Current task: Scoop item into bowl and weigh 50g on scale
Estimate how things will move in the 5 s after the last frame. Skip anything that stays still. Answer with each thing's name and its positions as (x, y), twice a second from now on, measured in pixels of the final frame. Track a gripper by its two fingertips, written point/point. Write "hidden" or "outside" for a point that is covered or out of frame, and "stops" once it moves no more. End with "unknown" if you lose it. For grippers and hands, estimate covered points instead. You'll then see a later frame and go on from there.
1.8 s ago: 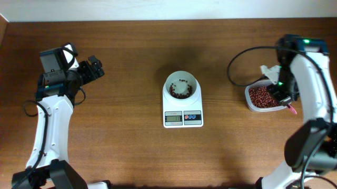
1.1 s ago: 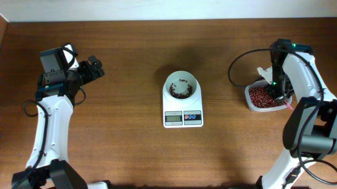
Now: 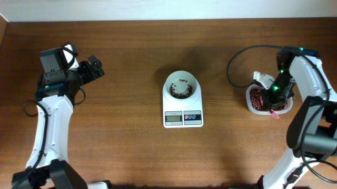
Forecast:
pink measuring scoop: (269, 107) (273, 105) (273, 105) (273, 105) (272, 105) (275, 106) (279, 107) (279, 108) (270, 107) (264, 105) (265, 104)
robot's right gripper: (265, 110)/(265, 110) (271, 110)/(271, 110) (271, 110)/(271, 110) (268, 111)/(269, 112) (264, 109)/(271, 112) (271, 110)/(272, 110) (277, 109)/(277, 109) (279, 111)/(279, 111) (263, 109)/(263, 109) (263, 107)/(263, 107) (267, 111)/(267, 111)

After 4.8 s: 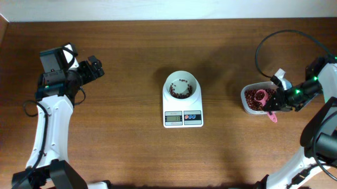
pink measuring scoop: (265, 105) (265, 101) (264, 98) (236, 90) (189, 87) (191, 89) (197, 85) (201, 90) (225, 89) (250, 88) (271, 92)
robot's right gripper: (264, 109)/(264, 109) (268, 109)/(268, 109) (265, 105)/(265, 105) (236, 94)/(236, 94) (189, 92)/(189, 92) (191, 97)/(191, 97) (198, 91)/(198, 91) (198, 93)/(198, 92) (198, 84)/(198, 84) (222, 94)/(222, 94) (276, 99)/(276, 99)

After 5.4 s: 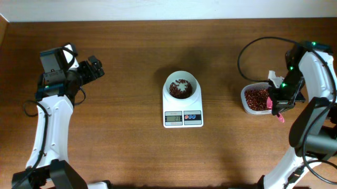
pink measuring scoop: (274, 109) (264, 108) (263, 104) (259, 110) (266, 109) (261, 103) (216, 93) (189, 83) (192, 89) (200, 88) (239, 88)
robot's right gripper: (274, 114)/(274, 114) (261, 113)/(261, 113) (262, 109)/(262, 109) (255, 113)/(255, 113) (260, 112)/(260, 112) (261, 109)/(261, 109) (213, 98)/(213, 98) (188, 90)/(188, 90) (195, 94)/(195, 93) (199, 88)/(199, 88) (245, 89)/(245, 89)

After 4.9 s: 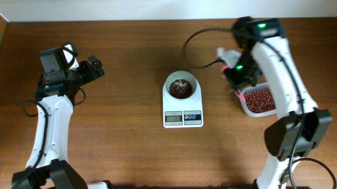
pink measuring scoop: (232, 83) (264, 110) (274, 105) (284, 99) (283, 103) (283, 103) (283, 103) (283, 104) (283, 104) (287, 99) (291, 93)
robot's right gripper: (233, 90)/(233, 90) (261, 115)/(263, 115) (254, 105)/(275, 109) (260, 95)/(285, 99) (271, 85)/(297, 91) (316, 92)/outside (293, 104)/(303, 117) (289, 99)/(296, 106) (288, 101)/(290, 105) (288, 103)/(288, 103) (298, 98)/(298, 98)

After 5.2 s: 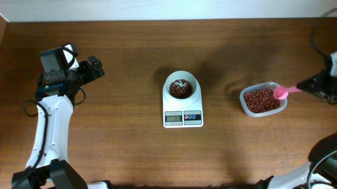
pink measuring scoop: (292, 90) (280, 91) (271, 93) (270, 96) (278, 99) (271, 95) (260, 89) (250, 83) (205, 75) (196, 73) (193, 75)
robot's right gripper: (298, 86)/(298, 86) (278, 84)/(278, 84) (271, 90)/(271, 90) (267, 91)/(267, 91) (280, 95)/(280, 95) (286, 95)/(286, 95) (285, 90)/(285, 90) (256, 80)/(256, 80) (204, 70)/(204, 70) (196, 69)/(196, 69) (189, 73)/(190, 73)

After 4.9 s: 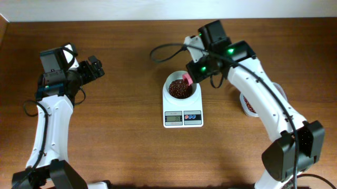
pink measuring scoop: (193, 76) (193, 75) (200, 69) (268, 93) (281, 99) (274, 98) (271, 99) (269, 99) (275, 102) (276, 100) (274, 96)
robot's right gripper: (190, 72)/(190, 72) (189, 72)/(190, 72) (203, 64)/(203, 64) (286, 102)/(286, 102) (279, 88)/(280, 88) (265, 98)/(265, 98) (269, 94)/(269, 94) (270, 96)/(270, 96) (279, 99)/(279, 99) (283, 99)/(283, 99) (283, 94)/(283, 94)

